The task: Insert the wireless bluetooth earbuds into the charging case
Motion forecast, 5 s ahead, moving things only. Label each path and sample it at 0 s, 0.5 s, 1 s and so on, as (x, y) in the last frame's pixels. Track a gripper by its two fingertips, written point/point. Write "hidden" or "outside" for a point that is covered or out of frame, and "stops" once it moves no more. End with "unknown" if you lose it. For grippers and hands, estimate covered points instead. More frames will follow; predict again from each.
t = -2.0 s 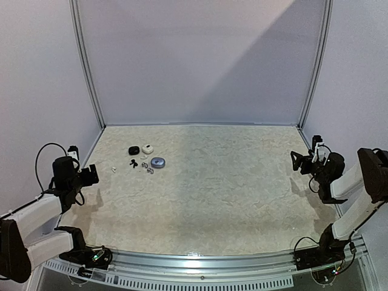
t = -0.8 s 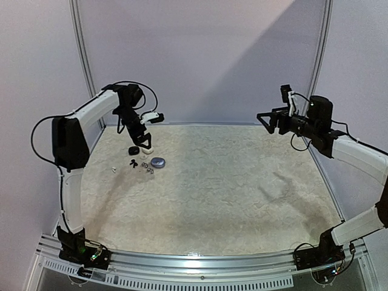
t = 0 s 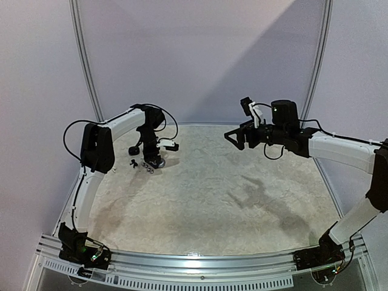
blue-purple charging case: (158, 162) (160, 157) (161, 144) (162, 122) (162, 121) (161, 121) (164, 122) (165, 113) (164, 112) (162, 114) (161, 116)
robot's left gripper: (156, 157)/(156, 168) (157, 160)/(157, 168) (155, 112)/(157, 124) (163, 117)/(164, 132) (164, 113)/(165, 129) (161, 113)/(163, 129) (151, 114)/(158, 144) (135, 125)/(144, 140) (153, 118)/(155, 131) (153, 117)/(156, 129) (156, 120)/(156, 132)
robot's right gripper: (225, 136)/(240, 127) (223, 133)/(238, 124) (226, 95)/(240, 96) (176, 113)/(187, 115) (167, 121)/(172, 122) (165, 121)/(168, 122) (167, 121)/(170, 121) (173, 115)/(174, 112) (172, 116)/(171, 111) (171, 118)/(169, 114) (170, 119)/(169, 114)

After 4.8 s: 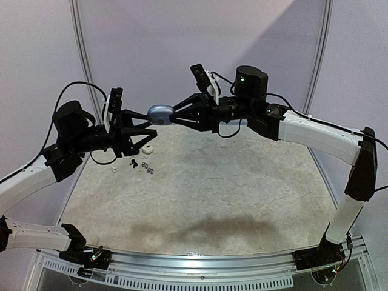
blue-purple charging case: (161, 115) (161, 117) (161, 120) (165, 127) (165, 130) (162, 126) (155, 112) (153, 106) (152, 104) (152, 104) (154, 107)
small purple case insert: hidden hidden hidden hidden (153, 146) hidden (166, 123) stops
robot's left gripper: (155, 119)/(156, 132) (155, 118)/(155, 127) (156, 121)/(157, 128) (158, 129)/(159, 137) (159, 130)/(160, 138) (155, 128)/(157, 135) (148, 114)/(150, 119) (147, 108)/(148, 113) (146, 107)/(147, 112) (147, 107)/(148, 113) (149, 110)/(150, 116)
robot's right gripper: (170, 119)/(169, 114) (170, 121)/(168, 116) (169, 121)/(167, 111) (164, 117)/(165, 109) (163, 124)/(166, 116) (170, 117)/(175, 110) (180, 119)/(183, 109) (166, 114)/(165, 106) (161, 114)/(160, 108) (160, 114)/(159, 109) (159, 116)/(157, 110)

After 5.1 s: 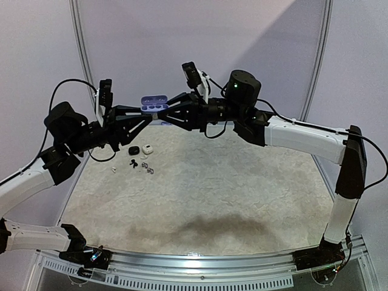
blue-purple charging case: (155, 108) (155, 107) (156, 106) (160, 104) (180, 105) (192, 111) (193, 115) (193, 117) (195, 130) (192, 134) (191, 134)
robot's left gripper: (149, 111)/(150, 117) (149, 111)/(150, 116) (149, 111)/(150, 116) (148, 116)/(155, 133) (139, 124)/(151, 138) (141, 152)/(148, 160) (143, 163)/(148, 168) (145, 166)/(149, 170) (146, 167)/(150, 170) (147, 167)/(151, 170) (148, 164)/(151, 167)
robot's right gripper: (158, 116)/(157, 111) (158, 115)/(157, 111) (158, 115)/(157, 111) (163, 110)/(163, 107) (186, 106)/(188, 104) (192, 118)/(196, 117) (193, 119)/(196, 117) (192, 119)/(196, 118) (196, 138)/(198, 133) (194, 143)/(195, 136) (193, 141)/(194, 134)

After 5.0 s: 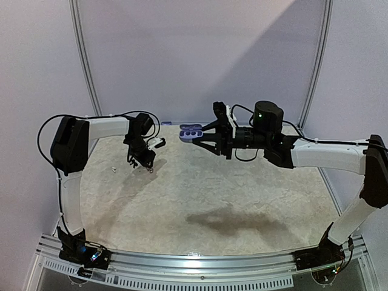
blue-purple charging case: (191, 134) (190, 135) (190, 135) (190, 136) (190, 135) (187, 134) (177, 132) (175, 133) (179, 133) (182, 134) (187, 138)
silver-blue clip earbud: (150, 170) (150, 170) (149, 173) (146, 185) (147, 194) (147, 194) (147, 194) (147, 194) (147, 194) (149, 198) (154, 202)
robot's left gripper: (148, 164)/(151, 167) (148, 167)/(150, 169) (148, 170)/(149, 171) (144, 183)/(146, 185) (143, 189)/(147, 193) (138, 172)/(143, 178) (120, 172)/(126, 181) (132, 179)/(134, 189) (143, 188)/(141, 195) (150, 196)/(149, 199) (155, 201)/(154, 203)
robot's right gripper: (193, 141)/(194, 134) (193, 141)/(194, 134) (193, 143)/(194, 136) (193, 143)/(194, 136) (194, 143)/(195, 136) (192, 142)/(193, 135) (178, 142)/(178, 135) (177, 140)/(178, 134) (181, 140)/(182, 134) (184, 142)/(185, 135) (189, 145)/(191, 139)

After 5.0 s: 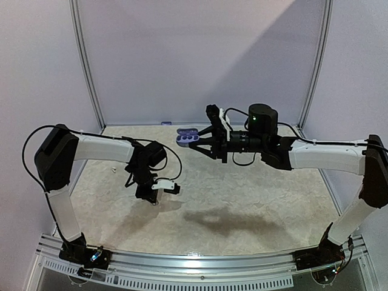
blue-purple charging case: (187, 138) (195, 139) (204, 139) (209, 140) (190, 140) (171, 140) (157, 141) (156, 141) (153, 140) (146, 139) (142, 138)
silver-blue clip earbud: (155, 202) (167, 202) (180, 202) (191, 202) stops
robot's left gripper: (155, 201)/(155, 203) (182, 199)/(183, 201) (185, 195)/(188, 204) (170, 199)/(171, 210) (129, 149)/(135, 175) (143, 139)/(145, 158) (149, 142)/(150, 156) (150, 144)/(151, 150) (148, 143)/(149, 149) (138, 139)/(141, 144) (135, 141)/(138, 146)
robot's right gripper: (190, 146)/(191, 139) (204, 152)/(206, 145) (212, 148)/(215, 141) (212, 148)/(214, 141) (191, 139)/(192, 132) (165, 147)/(164, 139) (161, 149)/(160, 142) (160, 149)/(159, 142) (159, 150)/(158, 140) (171, 144)/(175, 137) (190, 184)/(197, 181)

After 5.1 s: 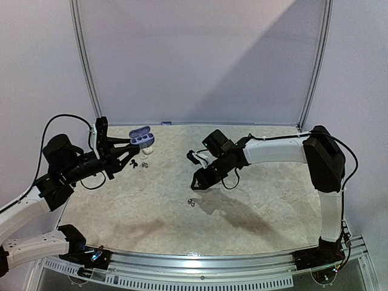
silver-blue clip earbud: (191, 202) (191, 202) (191, 202) (188, 208) (186, 211) (186, 214) (186, 211) (185, 185) (161, 139) hidden hidden
robot's right gripper: (192, 188)/(198, 185) (193, 195)/(197, 193) (192, 200)/(195, 198) (189, 205)/(191, 203) (186, 209)/(189, 207) (186, 212)/(187, 211) (186, 211)/(186, 211) (186, 184)/(186, 184) (162, 127)/(162, 126) (140, 132)/(140, 131) (139, 133)/(139, 133)

